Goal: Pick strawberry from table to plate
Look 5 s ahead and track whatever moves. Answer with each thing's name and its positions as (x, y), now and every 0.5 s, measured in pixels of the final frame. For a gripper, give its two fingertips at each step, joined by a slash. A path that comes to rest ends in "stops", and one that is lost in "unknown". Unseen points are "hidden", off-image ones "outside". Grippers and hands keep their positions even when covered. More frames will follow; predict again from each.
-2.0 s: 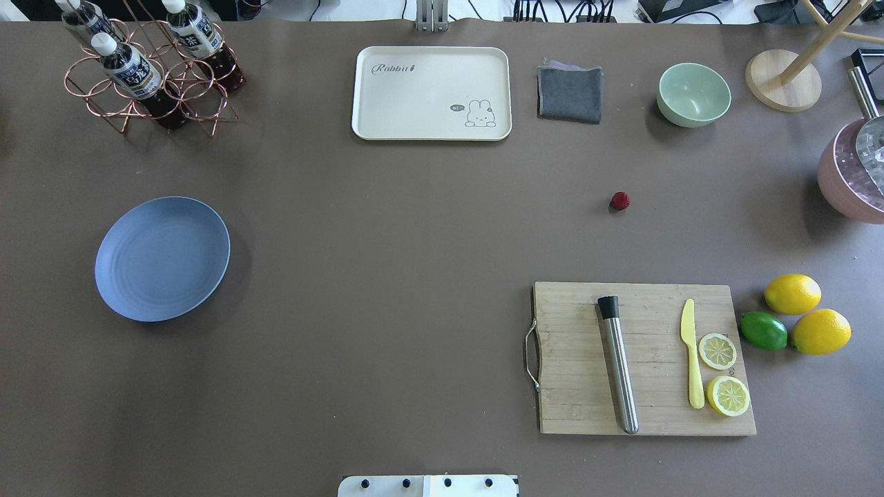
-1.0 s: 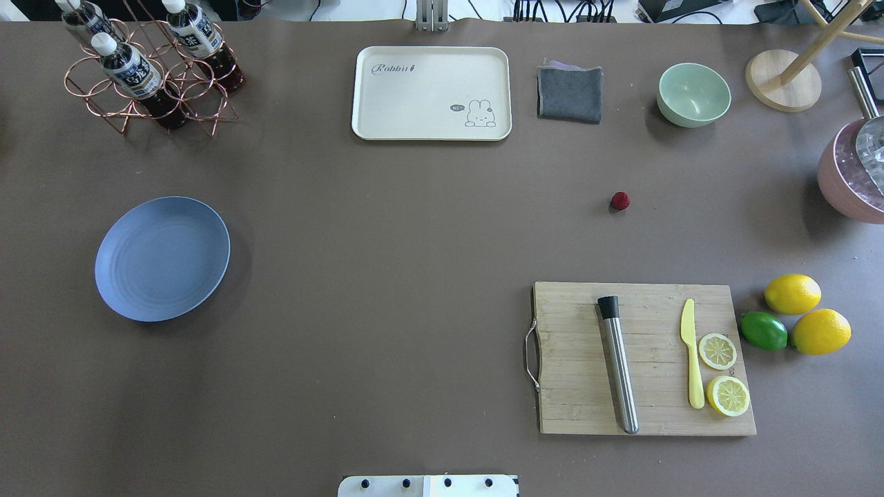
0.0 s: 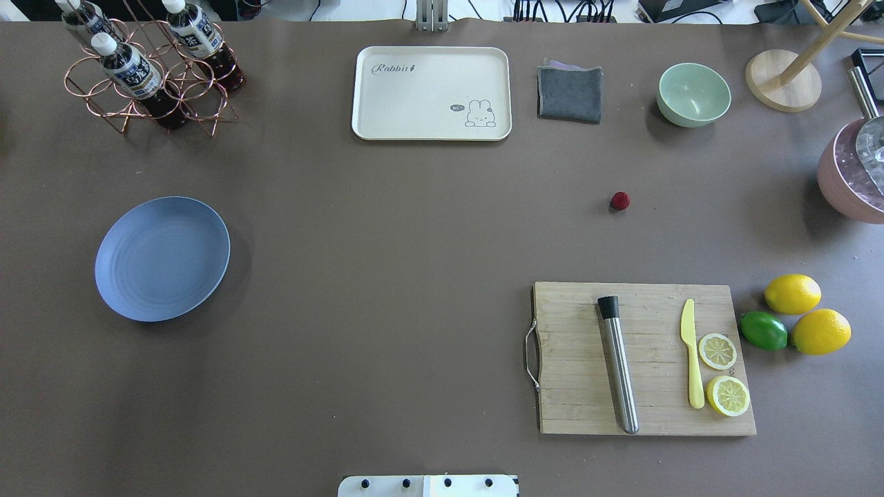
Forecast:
robot's right gripper: outside outside outside outside outside outside outside outside outside outside (870, 160)/outside

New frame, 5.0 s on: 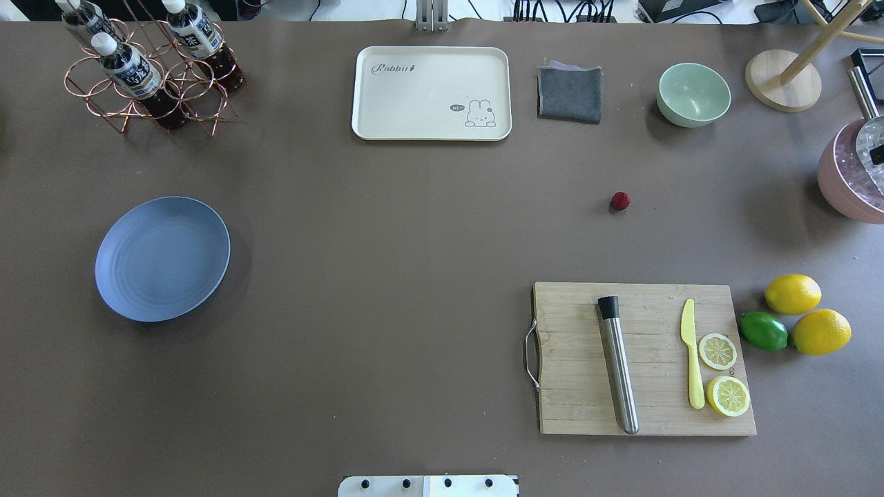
blue plate: (163, 258) (163, 258) (165, 260) (166, 262) (190, 249) (229, 226) (329, 223) (410, 260) (426, 293) (438, 321) (440, 326)
robot's left gripper: outside (36, 202)/(75, 214) (85, 231)/(122, 242) (109, 242)/(125, 247) (127, 247)/(128, 248) (169, 210)/(170, 211) (274, 205)/(276, 205) (353, 251)/(355, 251) (370, 278)/(372, 278) (375, 303)/(377, 303) (377, 307)/(379, 308)
robot's right gripper: (875, 160)/outside (828, 162)/(878, 165) (806, 169)/(857, 173) (802, 170)/(854, 174) (801, 171)/(852, 175) (792, 170)/(842, 173) (729, 182)/(780, 183) (651, 192)/(701, 193) (620, 204)/(669, 205) (613, 204)/(662, 205) (600, 194)/(648, 196)

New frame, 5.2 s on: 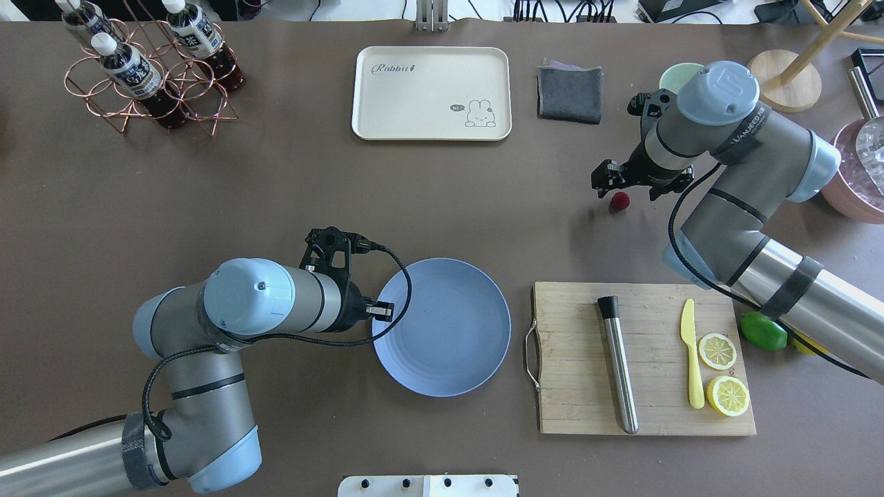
red strawberry: (620, 202) (620, 202) (620, 201) (599, 189) (577, 176) hidden hidden hidden hidden hidden (435, 318)
robot's left gripper: (378, 307)/(380, 308) (373, 306)/(377, 307) (342, 300)/(384, 309) (326, 258)/(372, 266) (286, 187)/(335, 203) (244, 158)/(293, 177) (148, 167)/(196, 188) (55, 151)/(107, 176) (22, 146)/(74, 174) (12, 142)/(64, 171) outside/(51, 172)
robot's right gripper: (601, 193)/(649, 196) (602, 195)/(650, 197) (607, 201)/(633, 202) (604, 183)/(621, 185) (566, 172)/(584, 175) (499, 210)/(518, 212) (452, 266)/(472, 266) (438, 292)/(457, 291) (430, 313)/(448, 311) (423, 319)/(450, 317) (433, 287)/(487, 286)

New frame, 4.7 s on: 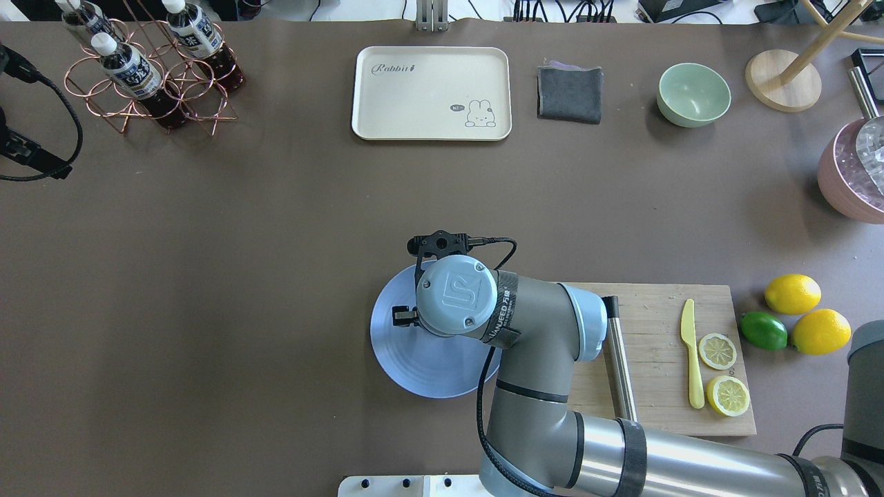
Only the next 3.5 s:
robot's left gripper: (11, 143)/(63, 172) outside/(25, 172) outside outside outside stops
robot's right gripper: (419, 317)/(457, 314) (469, 253)/(523, 252) (656, 176)/(709, 170) (874, 158)/outside outside outside stops

